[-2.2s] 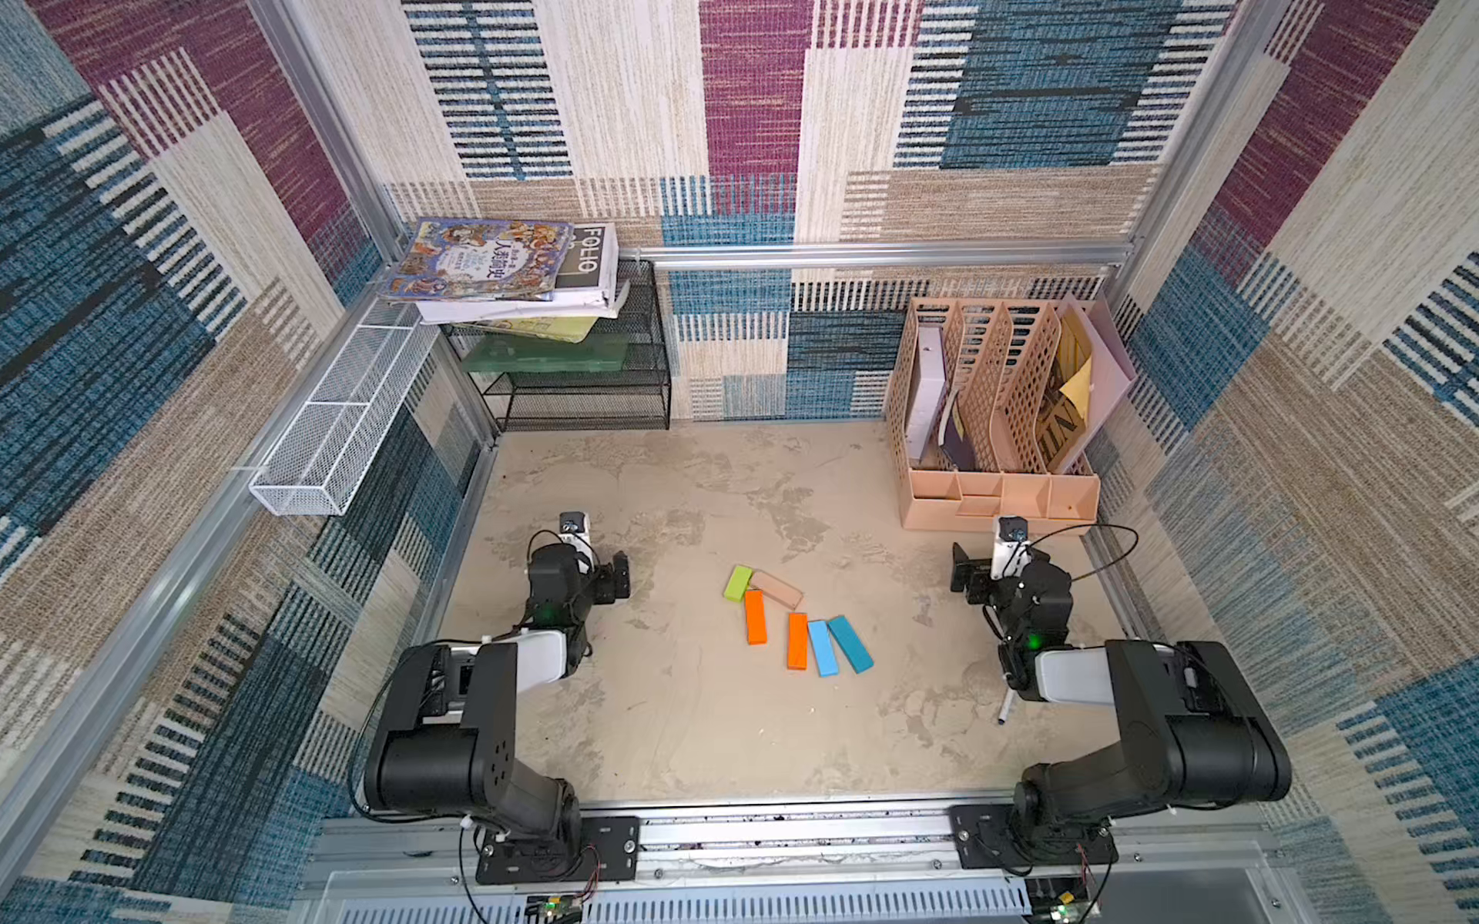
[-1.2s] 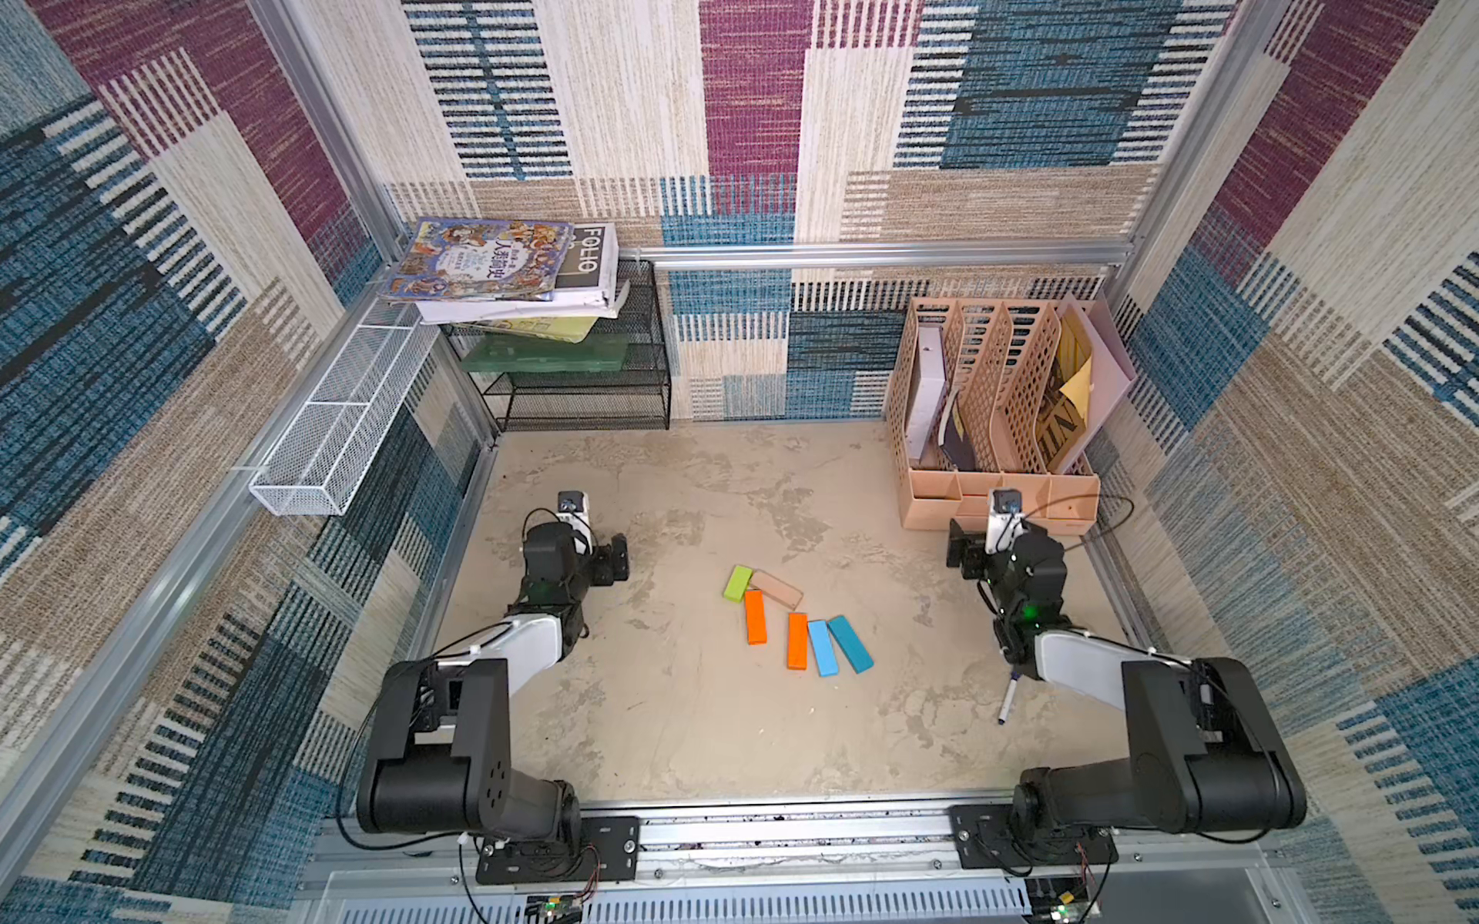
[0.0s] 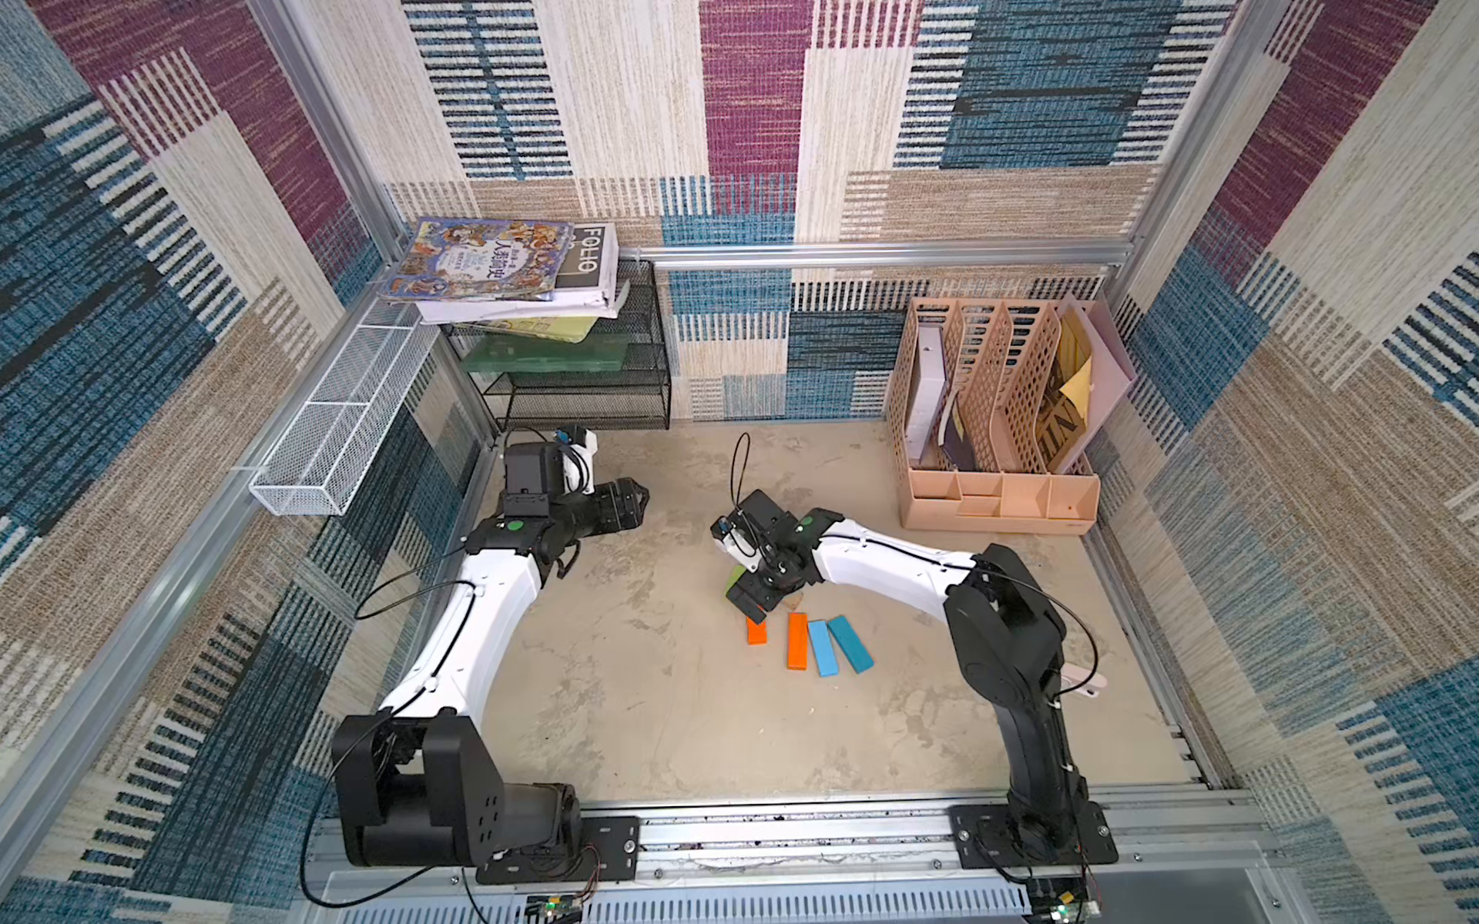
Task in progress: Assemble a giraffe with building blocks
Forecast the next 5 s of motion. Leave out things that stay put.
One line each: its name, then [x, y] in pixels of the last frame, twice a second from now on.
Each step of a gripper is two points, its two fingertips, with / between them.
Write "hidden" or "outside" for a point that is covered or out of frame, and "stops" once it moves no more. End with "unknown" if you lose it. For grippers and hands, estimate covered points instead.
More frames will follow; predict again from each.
lime green block: [737, 582] hidden hidden hidden hidden hidden [797, 511] hidden hidden [797, 511] [797, 511]
robot's right gripper: [742, 606]/[776, 565] [724, 604]/[755, 562] [728, 595]/[749, 568] [742, 534]/[771, 516] [786, 498]/[819, 497] [784, 511]/[817, 510] [775, 515]/[810, 514] [765, 510]/[811, 504] [758, 587]/[792, 562] [758, 592]/[790, 567] [769, 598]/[802, 574]

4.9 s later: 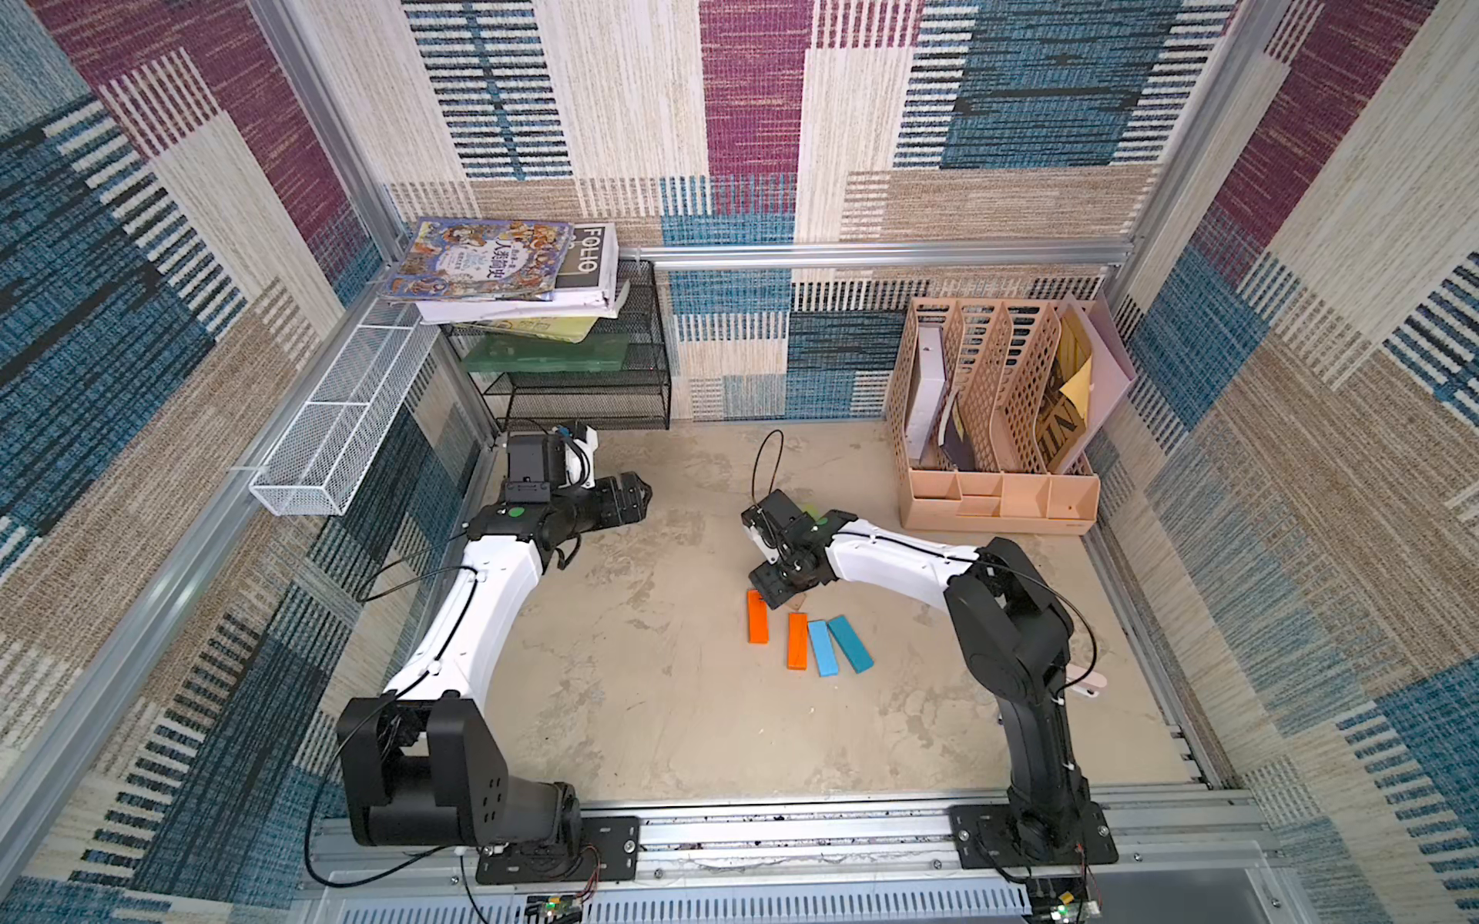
tan wooden block: [783, 594] [783, 594] [800, 583] [827, 566] [822, 558] [817, 550] [813, 543] stops
orange block: [756, 617] [756, 617] [756, 617] [756, 617] [756, 617] [756, 617] [756, 617] [756, 617] [756, 617] [758, 617] [785, 607]
robot's right gripper: [765, 592]/[797, 568] [770, 601]/[802, 578] [795, 577]/[809, 572] [814, 558]/[830, 556] [802, 545]/[817, 544] [802, 541]/[818, 539] [802, 536]/[817, 535] [790, 534]/[826, 531] [755, 594]/[805, 572] [741, 613]/[775, 600] [768, 595]/[786, 590]

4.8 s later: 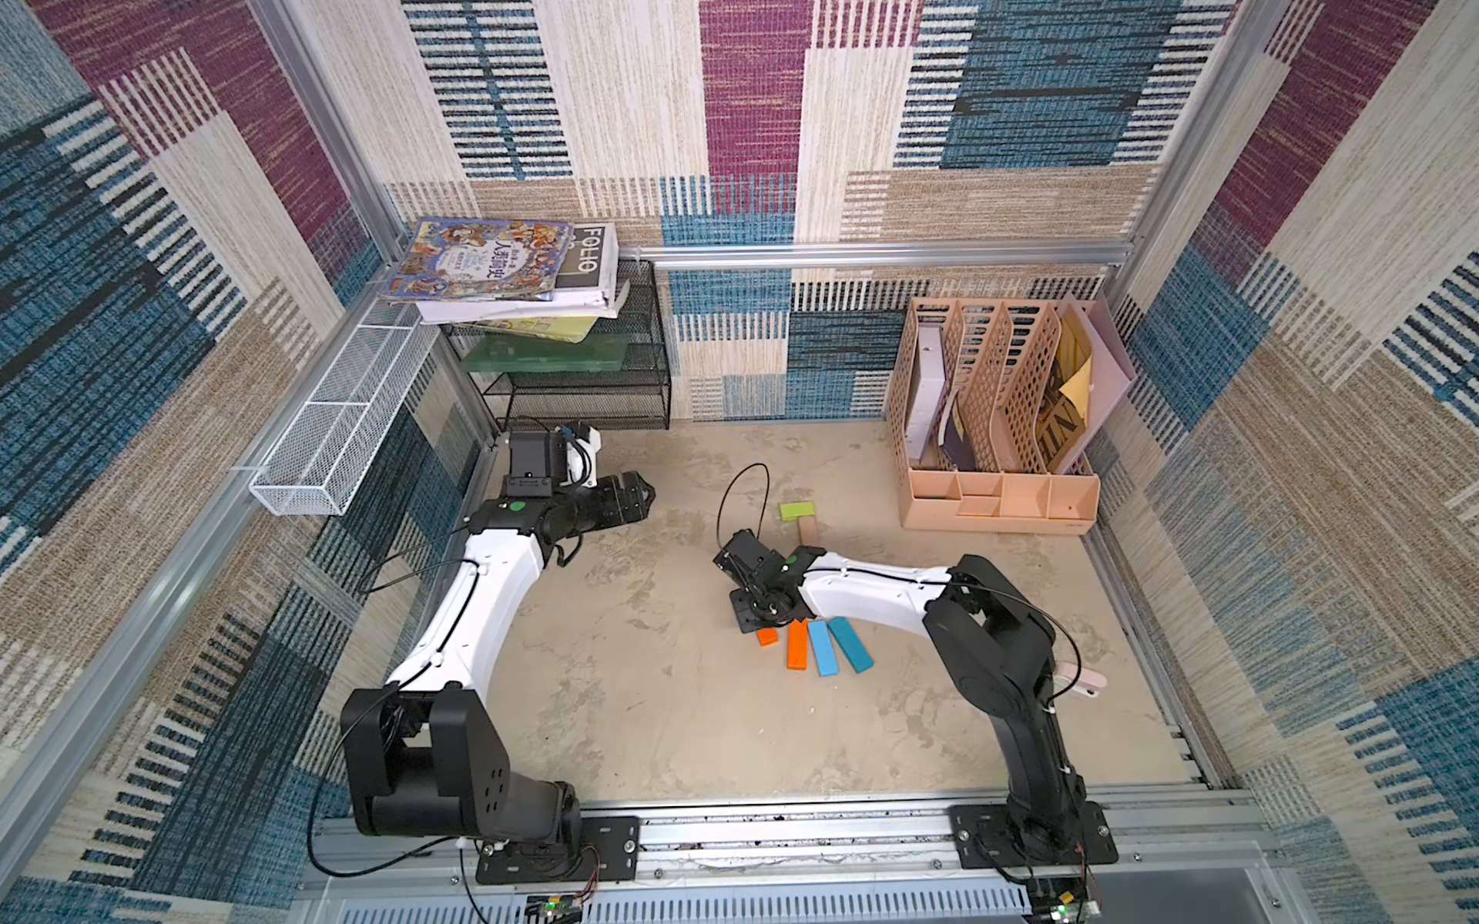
orange block: [763, 617] [818, 591] [820, 593] [819, 591] [818, 589] [816, 585] [816, 584] [816, 584] [816, 583] [816, 582] hidden
orange block: [797, 640] [825, 640] stops
robot's right gripper: [748, 611]/[767, 605] [810, 581]/[829, 578] [814, 587]/[833, 586] [804, 578]/[823, 577] [807, 577]/[826, 576] [805, 572]/[823, 570] [804, 568]/[823, 567] [804, 567]/[823, 566] [806, 565]/[824, 564] [793, 564]/[833, 561] [798, 586]/[845, 577]

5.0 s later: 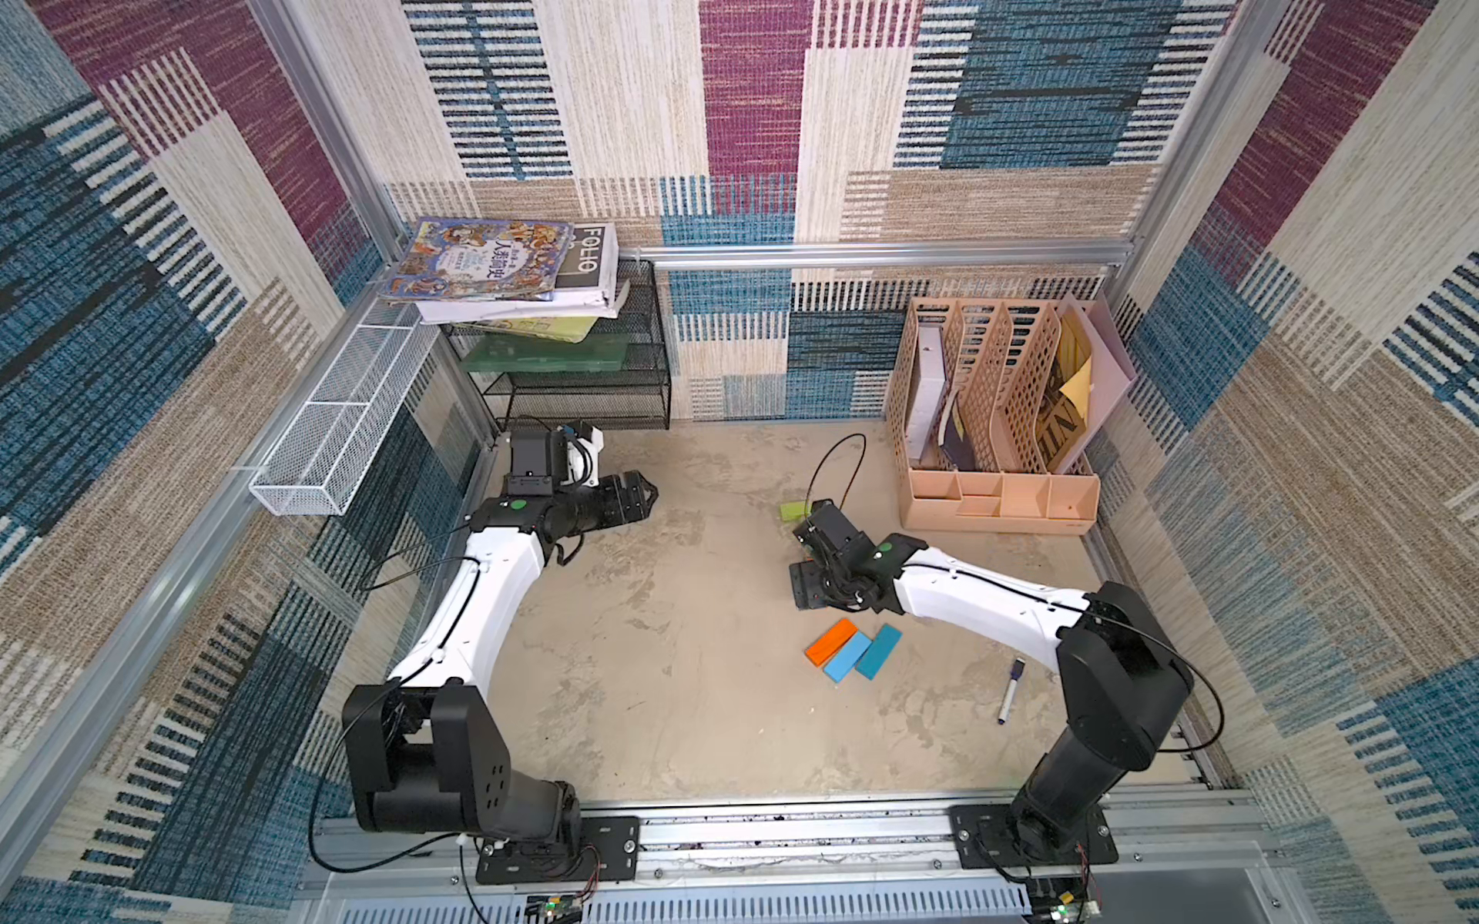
orange block: [830, 640] hidden hidden hidden [873, 656] [873, 656] [873, 656] [873, 656] [873, 656] [891, 494] [874, 551]
light blue block: [848, 656] [848, 656] [848, 656] [876, 667] [896, 673] [898, 675] [900, 681] stops
teal block: [878, 651] [878, 651] [878, 651] hidden [910, 654] [910, 654] [910, 654] [910, 654] hidden [910, 654] [910, 654]
robot's right gripper: [798, 586]/[845, 577] [795, 634]/[840, 619] [766, 657]/[808, 637] [800, 664]/[843, 649] [834, 641]/[881, 631] [850, 643]/[890, 636] [853, 645]/[885, 640] [851, 650]/[881, 646] [863, 654]/[879, 652] [885, 500]/[903, 497] [875, 566]/[874, 548]

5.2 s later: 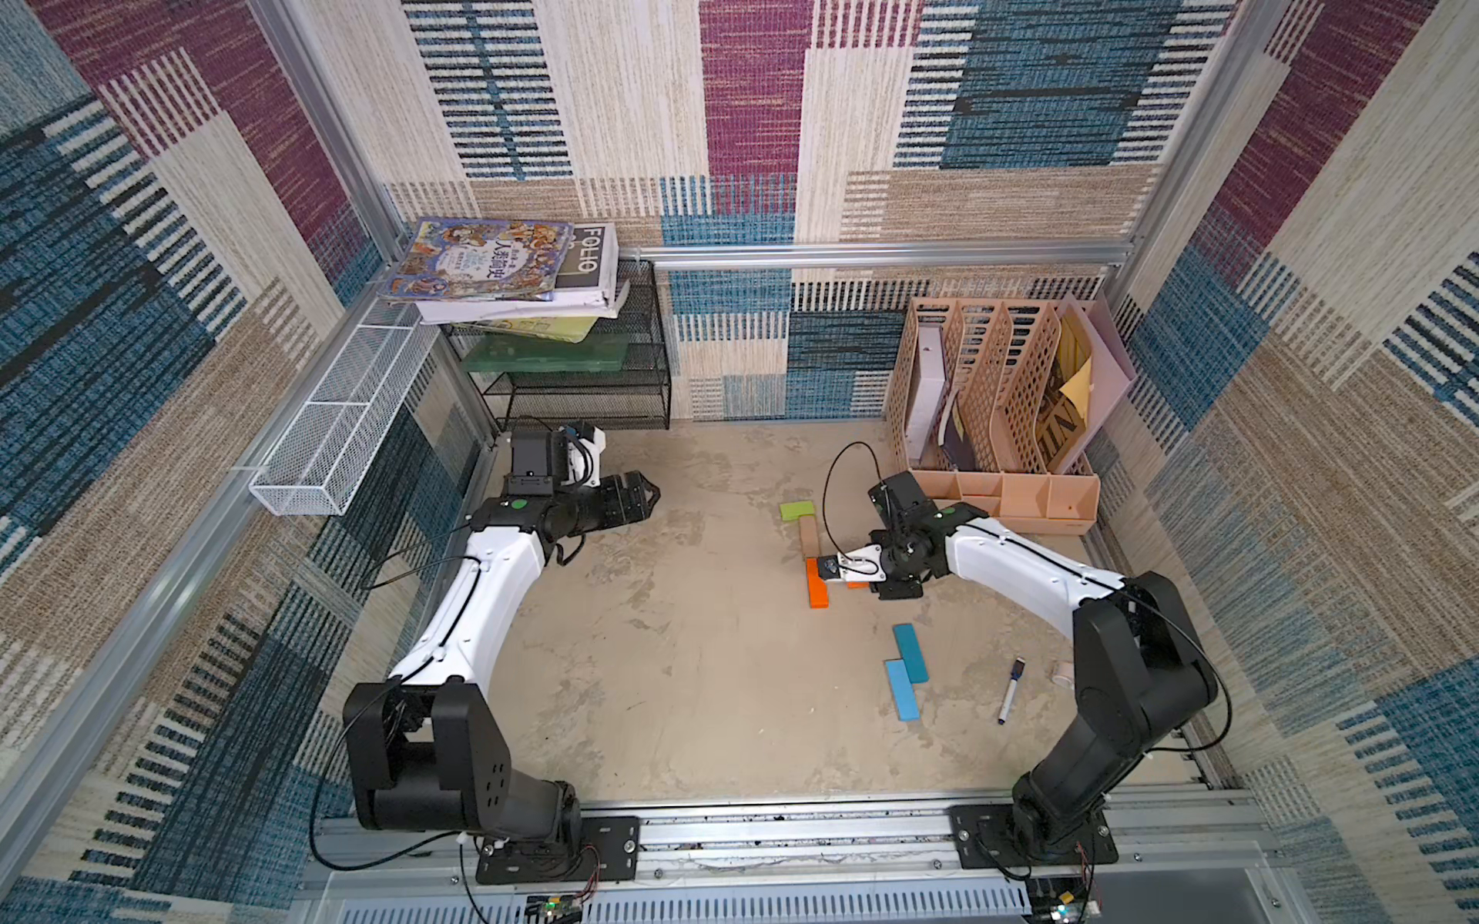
robot's right gripper: [873, 587]/[870, 570] [859, 597]/[856, 581] [861, 617]/[854, 583] [855, 612]/[850, 590] [851, 610]/[847, 593] [847, 611]/[843, 591] [847, 610]/[843, 592] [844, 608]/[840, 590] [844, 607]/[841, 588] [843, 608]/[839, 583] [855, 608]/[850, 570]

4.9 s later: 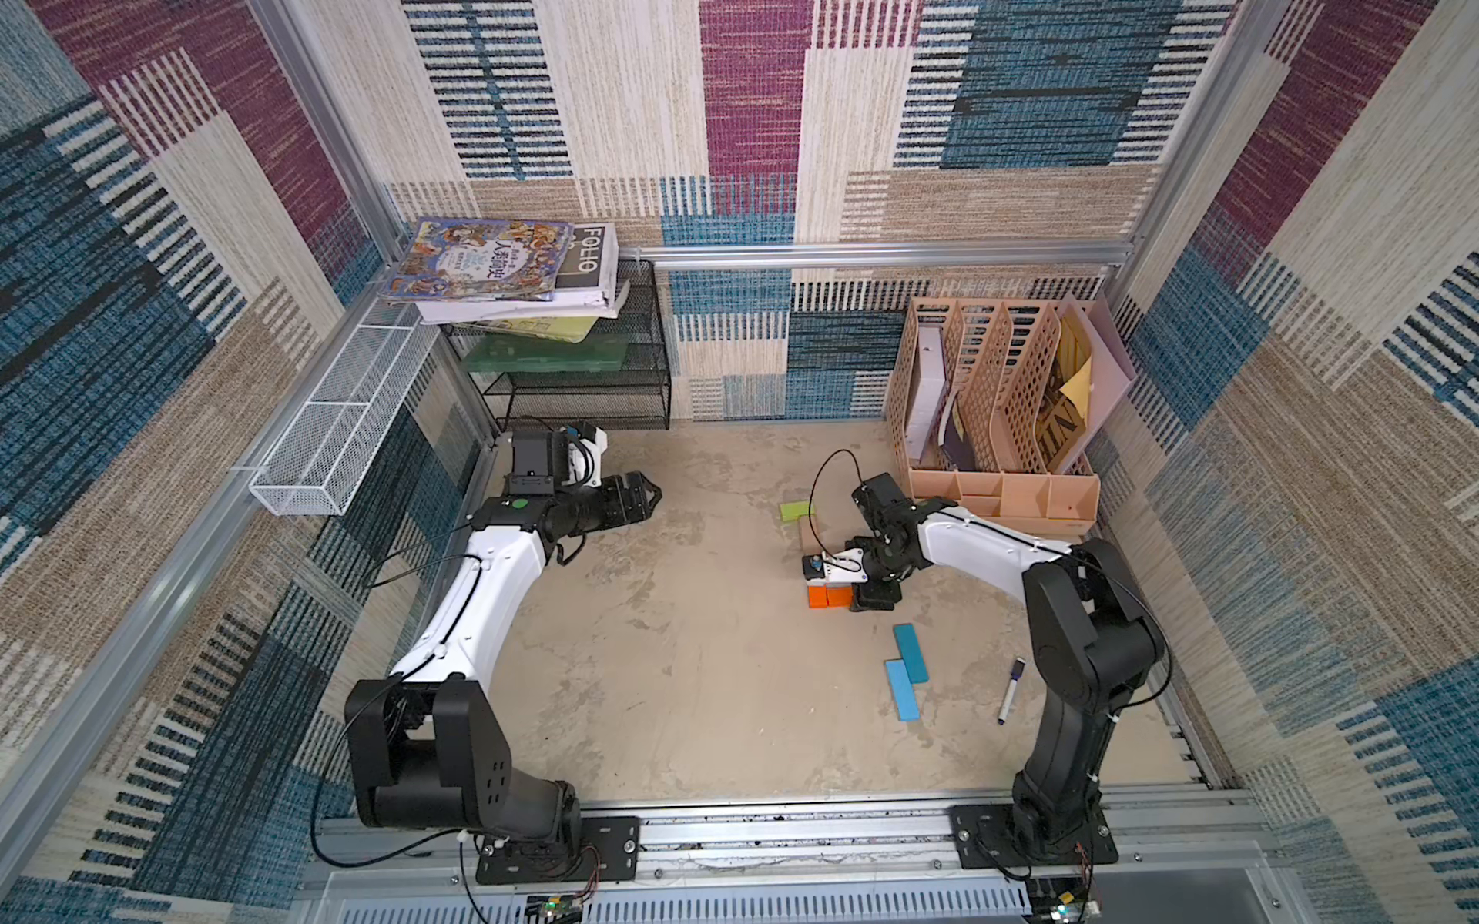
light blue block: [901, 688] [901, 688] [901, 688] hidden [901, 688] [902, 692] [907, 707] [908, 715] stops
robot's right gripper: [852, 610]/[847, 573] [837, 626]/[843, 573] [807, 679]/[852, 628] [862, 667]/[921, 655] [897, 637]/[943, 639] [895, 654]/[939, 651] [900, 669]/[946, 668] [907, 673]/[940, 674] [905, 674]/[926, 673] [889, 673]/[911, 669] [889, 661]/[908, 656]

